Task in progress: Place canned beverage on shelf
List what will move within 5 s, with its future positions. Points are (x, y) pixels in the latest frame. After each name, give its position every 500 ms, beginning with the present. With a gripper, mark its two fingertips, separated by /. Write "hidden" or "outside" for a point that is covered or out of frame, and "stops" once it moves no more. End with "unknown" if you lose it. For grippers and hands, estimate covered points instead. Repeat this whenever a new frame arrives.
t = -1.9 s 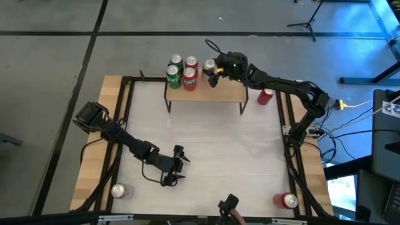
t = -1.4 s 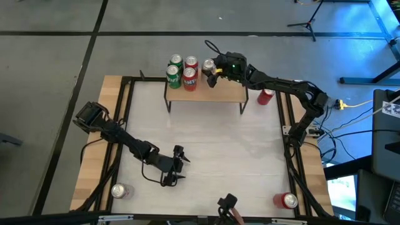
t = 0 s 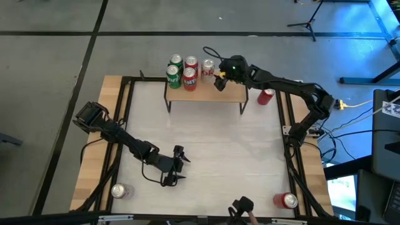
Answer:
robot's left gripper: (190, 162)/(186, 177) (191, 162)/(186, 177) (190, 165)/(186, 179) (180, 163)/(176, 179) (149, 169)/(149, 186) (121, 180)/(125, 197) (118, 182)/(122, 199) (119, 182)/(121, 199) (119, 183)/(121, 200) (118, 182)/(120, 199) (123, 186)/(125, 202)
robot's right gripper: (215, 74)/(224, 64) (214, 71)/(223, 62) (213, 96)/(220, 83) (209, 157)/(207, 140) (210, 178)/(205, 159) (212, 186)/(205, 167) stops

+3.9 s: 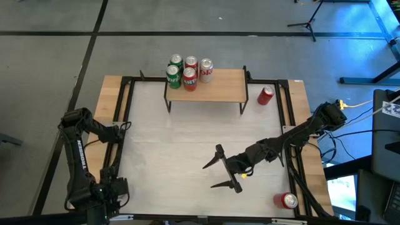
silver soda can: (123, 191) hidden hidden hidden hidden hidden (189, 150) (193, 150) (197, 150) (201, 150) (201, 150)
robot's left gripper: (118, 183)/(120, 200) (119, 181)/(121, 198) (122, 186)/(124, 202) (128, 187)/(130, 200) (154, 176)/(156, 189) (179, 156)/(179, 169) (186, 146)/(187, 157) (198, 142)/(199, 154) (201, 141)/(202, 153) (201, 141)/(202, 155) (200, 141)/(199, 156)
robot's right gripper: (210, 186)/(203, 168) (210, 186)/(203, 168) (210, 186)/(203, 168) (210, 187)/(203, 168) (219, 196)/(213, 177) stops

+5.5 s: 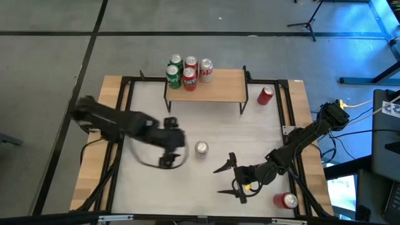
silver soda can: (201, 150) (201, 150) (201, 150) (201, 150) (201, 150) (201, 149) (201, 148) (202, 143) (202, 123) (205, 97) (207, 84)
robot's left gripper: (183, 136)/(182, 153) (170, 151)/(167, 167) (172, 148)/(169, 164) stops
robot's right gripper: (217, 191)/(213, 172) (211, 176)/(211, 158) (204, 160)/(206, 142) (200, 157)/(204, 141) (196, 151)/(201, 137) (197, 152)/(201, 138) (195, 152)/(200, 139) (198, 150)/(201, 138) (197, 127)/(202, 114) (198, 97)/(204, 86) (202, 82)/(209, 73)

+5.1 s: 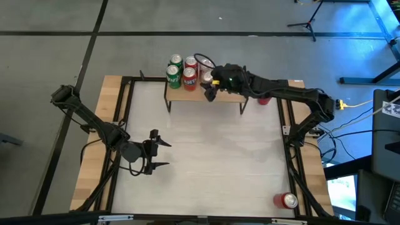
robot's right gripper: (201, 82)/(209, 73) (199, 83)/(206, 75) (200, 80)/(208, 72) (197, 81)/(206, 72) (197, 80)/(207, 70) (199, 77)/(208, 66) (214, 84)/(223, 70) (252, 91)/(264, 80) (268, 84)/(283, 78) (268, 86)/(282, 83) (264, 86)/(278, 83)

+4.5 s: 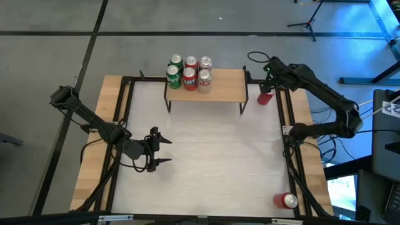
red soda can: (266, 96) (266, 96) (266, 96) (266, 96) (266, 96) (266, 91) (267, 82) (256, 73) (234, 73) (229, 78) (229, 82)
robot's right gripper: (268, 86)/(282, 83) (264, 86)/(278, 83) (261, 90)/(275, 87) (260, 93)/(273, 90) (260, 93)/(271, 90) (264, 90)/(275, 87) (266, 79)/(277, 76) (260, 68)/(272, 64) (235, 70)/(245, 64) (228, 75)/(237, 69) (230, 81)/(238, 74)

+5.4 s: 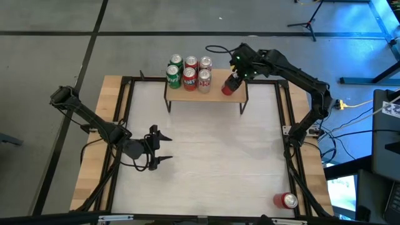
red soda can: (230, 84) (231, 86) (230, 85) (229, 85) (225, 82) (220, 76) (220, 73) stops
small gray cylinder: hidden hidden hidden (191, 12) (185, 21) (178, 28) (172, 34) (166, 41) (161, 46) (157, 50) (154, 54)
robot's right gripper: (230, 81)/(238, 74) (230, 82)/(239, 75) (226, 82)/(235, 74) (224, 84)/(233, 75) (222, 79)/(230, 71) (217, 73)/(226, 64) (216, 71)/(224, 62) (213, 70)/(223, 60) (214, 68)/(223, 58) (222, 78)/(231, 66) (232, 112)/(240, 98)

